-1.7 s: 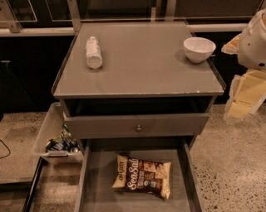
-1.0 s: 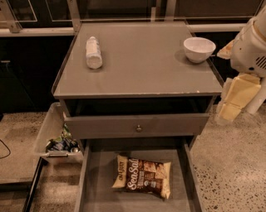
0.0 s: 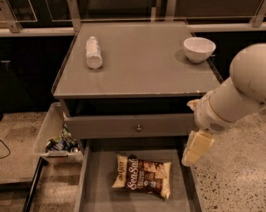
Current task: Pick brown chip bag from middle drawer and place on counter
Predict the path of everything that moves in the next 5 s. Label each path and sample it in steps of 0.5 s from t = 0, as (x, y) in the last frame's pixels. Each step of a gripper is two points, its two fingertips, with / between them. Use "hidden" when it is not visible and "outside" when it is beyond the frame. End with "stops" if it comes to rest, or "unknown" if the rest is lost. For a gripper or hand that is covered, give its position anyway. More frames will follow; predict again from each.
robot gripper: (187, 104)/(186, 164) (182, 119)/(185, 176) (178, 129)/(180, 183) (173, 137)/(173, 187) (167, 146)/(168, 193) (163, 151)/(164, 197) (159, 154)/(160, 198) (153, 157)/(154, 199) (148, 160)/(148, 198) (145, 163)/(145, 195) (144, 165)/(144, 189)

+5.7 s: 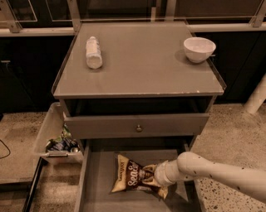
brown chip bag: (141, 177) (142, 176) (142, 174) (147, 163) (150, 160) (145, 159) (144, 148) (148, 131) (158, 111) (158, 104) (159, 86)
robot gripper: (143, 168)/(143, 181) (144, 166)/(143, 179) (145, 164)/(144, 176) (150, 154)/(150, 166) (152, 151)/(153, 163) (147, 149)/(149, 161) (147, 136)/(149, 151) (152, 118)/(155, 133) (164, 97)/(167, 114) (164, 91)/(166, 108) (164, 73)/(166, 90)

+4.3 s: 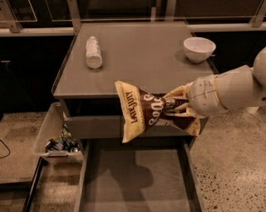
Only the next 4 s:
brown chip bag: (158, 110) (159, 92) (159, 71) (158, 55) (157, 52) (157, 54) (155, 55) stops
robot gripper: (163, 97)/(166, 114) (164, 79)/(166, 96) (164, 57)/(165, 74) (163, 41)/(164, 57) (162, 39)/(162, 55) (163, 43)/(162, 58) (161, 47)/(159, 61) (161, 47)/(159, 63) (160, 47)/(158, 70)

